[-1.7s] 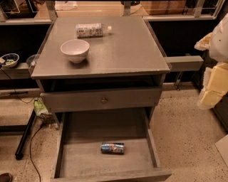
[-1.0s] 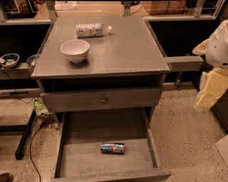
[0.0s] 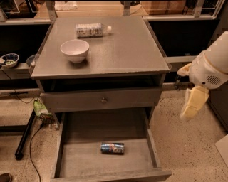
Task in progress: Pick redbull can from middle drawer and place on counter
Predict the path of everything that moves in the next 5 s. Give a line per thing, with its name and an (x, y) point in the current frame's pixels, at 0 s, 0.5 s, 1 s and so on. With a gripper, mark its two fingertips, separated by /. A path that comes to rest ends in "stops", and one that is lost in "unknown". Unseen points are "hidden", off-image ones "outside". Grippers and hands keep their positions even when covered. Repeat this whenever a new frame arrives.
robot gripper with yellow fingers: (183, 118)/(178, 73) (181, 121)/(175, 76) (177, 130)/(170, 83) (171, 140)/(164, 92) (161, 143)/(155, 97) (154, 145)/(149, 101) (150, 150)/(146, 107) (145, 156)/(141, 114) (139, 156)/(135, 118) (136, 156)/(133, 118) (132, 155)/(130, 118)

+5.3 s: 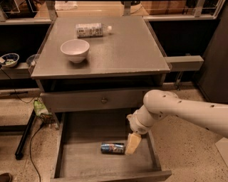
robot gripper with yellow fingers: (128, 154)/(127, 117) (124, 153)/(123, 118) (121, 152)/(121, 119) (120, 155)/(121, 122) (119, 156)/(121, 124) (118, 157)/(121, 126) (114, 159)/(118, 130) (114, 161)/(117, 132) (113, 163)/(117, 134) (112, 164)/(116, 137) (112, 161)/(114, 141)

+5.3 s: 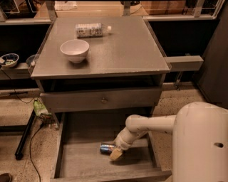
Red Bull can: (112, 150) (111, 152) (110, 155) (110, 156) (110, 153) (111, 149) (119, 133) (123, 123) (126, 113) (130, 108) (140, 114)
robot gripper with yellow fingers: (112, 159)/(114, 143) (112, 160)/(113, 146) (111, 162)/(113, 149) (111, 162)/(113, 150) (111, 160)/(112, 147) (113, 156)/(113, 143) (122, 140)/(121, 127) (126, 130)/(124, 117) (129, 120)/(128, 106) (132, 114)/(131, 101) (143, 122)/(141, 107)

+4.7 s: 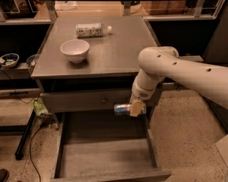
Red Bull can: (130, 109) (139, 112) (138, 106) (137, 98) (140, 97) (147, 90) (155, 82) (158, 71) (160, 67) (163, 60) (158, 53)
robot gripper with yellow fingers: (133, 116)/(131, 102) (142, 120)/(141, 105) (141, 114)/(139, 99) (140, 106)/(138, 92) (142, 105)/(141, 90) (149, 98)/(148, 83) (156, 91)/(155, 75) (160, 79)/(159, 64) (161, 75)/(161, 60) (164, 68)/(163, 52) (159, 61)/(159, 47)

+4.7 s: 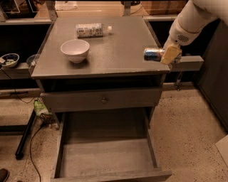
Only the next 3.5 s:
Red Bull can: (163, 55) (155, 52) (150, 51) (147, 52) (141, 53) (138, 56) stops
robot gripper with yellow fingers: (164, 64)/(164, 48) (157, 60)/(156, 46) (152, 59)/(151, 45) (149, 59)/(148, 45) (143, 60)/(142, 47) (140, 63)/(139, 50) stops

